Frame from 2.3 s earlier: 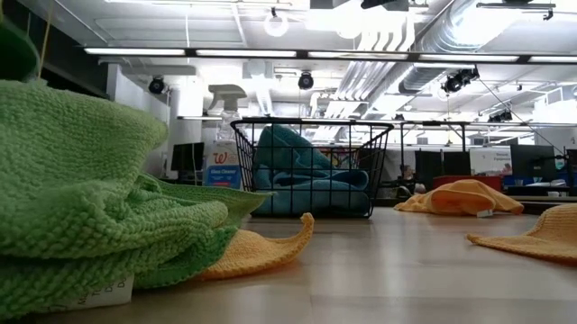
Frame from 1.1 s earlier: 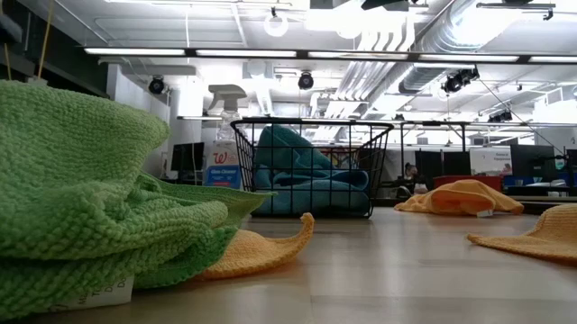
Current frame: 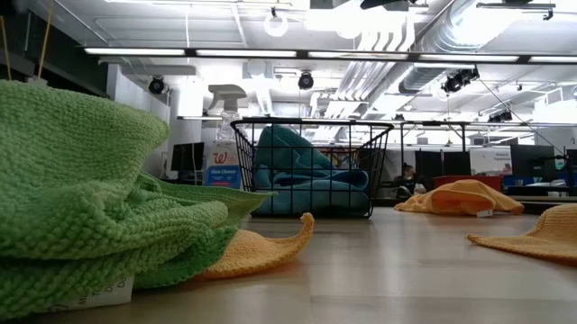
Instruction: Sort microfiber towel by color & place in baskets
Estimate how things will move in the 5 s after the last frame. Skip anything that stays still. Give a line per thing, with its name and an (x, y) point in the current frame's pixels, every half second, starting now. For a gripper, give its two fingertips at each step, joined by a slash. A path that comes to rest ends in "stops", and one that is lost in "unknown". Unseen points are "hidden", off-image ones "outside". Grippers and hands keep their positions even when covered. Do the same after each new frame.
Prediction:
green towel: hidden hidden hidden hidden (541, 126) (499, 108) (378, 53) (343, 35) (335, 28) (314, 27) (208, 41)
orange towel: (545, 236) (545, 236) (545, 236) (545, 236) (519, 231) (507, 229) stops
robot's left gripper: outside (205, 44)/(205, 11) (243, 18)/outside (255, 18)/outside outside outside outside outside outside outside outside
robot's right gripper: outside/(362, 9) (470, 65)/(475, 89) outside outside (553, 102)/(554, 103) outside outside outside outside outside outside

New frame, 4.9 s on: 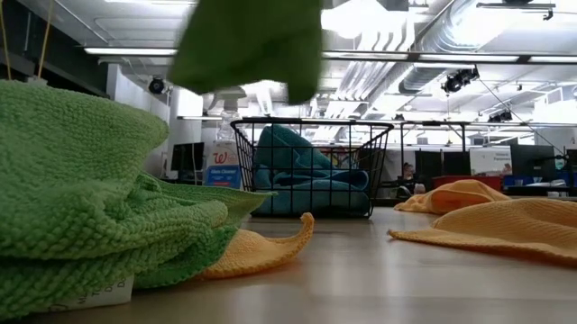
green towel: (252, 43) (29, 31) (44, 32) (59, 52) (90, 38) hidden hidden hidden hidden hidden hidden
green towel with white label: (95, 200) (95, 200) (95, 200) (95, 200) (95, 200) (95, 200) (102, 200) (110, 200) stops
robot's left gripper: outside outside outside outside (93, 22)/(93, 22) outside outside outside outside (166, 27)/outside (223, 73)/(211, 40)
robot's right gripper: outside outside outside outside outside/(358, 1) outside/(360, 5) outside/(360, 6) outside/(360, 5) outside/(359, 4) outside/(383, 17) (382, 24)/(395, 76)

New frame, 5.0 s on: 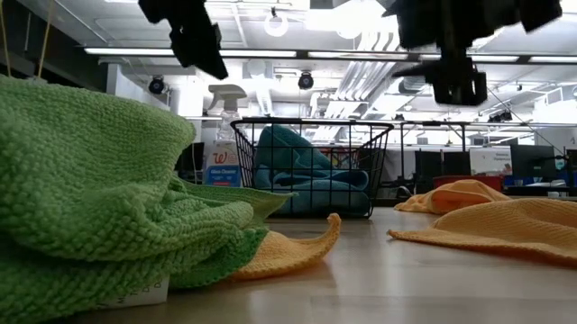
orange towel: (505, 229) (505, 229) (505, 229) (505, 229) (501, 234) (559, 225) hidden hidden hidden (563, 238) (563, 238)
robot's left gripper: (223, 73)/(211, 40) (208, 95)/(189, 67) (206, 93)/(184, 65) (195, 42)/outside outside stops
robot's right gripper: (382, 24)/(395, 76) (349, 68)/(370, 127) (465, 142)/(465, 162) (522, 199)/(533, 210) (534, 250)/(541, 245) outside outside outside (444, 127)/(475, 127) (430, 166)/(458, 166) (434, 207)/(459, 203)

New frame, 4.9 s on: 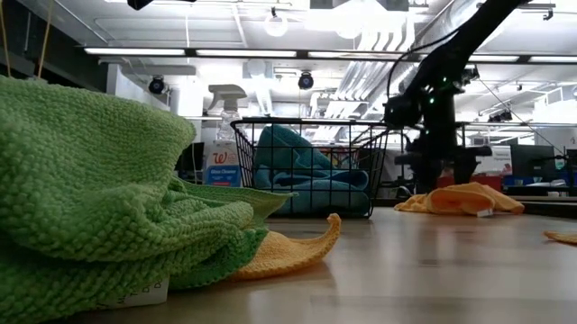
orange towel with white label: (461, 201) (454, 202) (457, 184) (478, 131) (521, 65) hidden hidden hidden hidden hidden hidden
black wire basket: (312, 167) (306, 167) (278, 165) stops
teal towels: (306, 178) (300, 177) (278, 176) stops
robot's left gripper: outside outside outside outside outside outside outside outside (183, 3)/outside (147, 100)/(57, 43) (97, 168)/(12, 128)
robot's right gripper: (432, 200)/(458, 197) (443, 211)/(445, 210) (452, 160)/(452, 160) (502, 78)/(502, 78) outside outside outside outside outside outside outside

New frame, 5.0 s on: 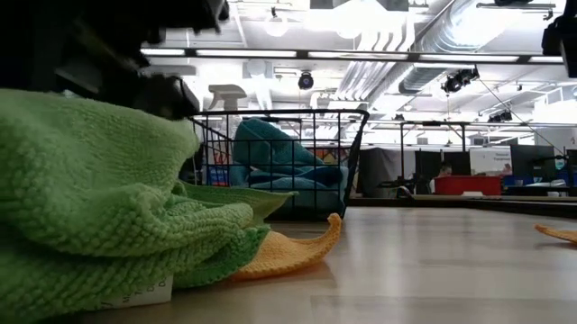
green towel with white label: (112, 204) (108, 196) (103, 188) (99, 180) (170, 91) (114, 48) (52, 77) (38, 114) (29, 127) (21, 132) (34, 131)
robot's left gripper: (97, 168)/(12, 128) outside outside (88, 62)/outside (146, 64)/(143, 62) outside outside outside outside outside outside
robot's right gripper: outside (563, 19)/(557, 80) (528, 29)/(537, 84) (527, 45)/(539, 91) (528, 47)/(526, 91) (514, 52)/(510, 92) (499, 57)/(498, 92) (488, 58)/(491, 90) (477, 56)/(485, 89) (470, 56)/(480, 88) (470, 56)/(479, 88)

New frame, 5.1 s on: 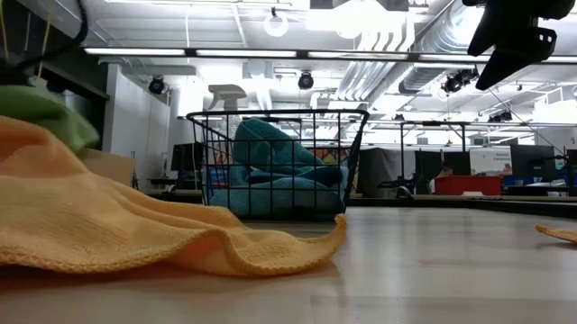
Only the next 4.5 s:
robot's left gripper: outside outside outside (185, 122)/(175, 107) (128, 150)/(107, 146) (42, 123)/(3, 119) outside (64, 98)/(41, 83) (102, 87)/(59, 51) (121, 178)/(60, 176)
robot's right gripper: (470, 56)/(479, 88) (470, 57)/(479, 88) (465, 57)/(476, 87) (463, 56)/(478, 88) (456, 55)/(474, 86) (456, 55)/(473, 86) (456, 56)/(473, 86) (456, 55)/(473, 86) (454, 55)/(471, 85) (450, 55)/(465, 83)

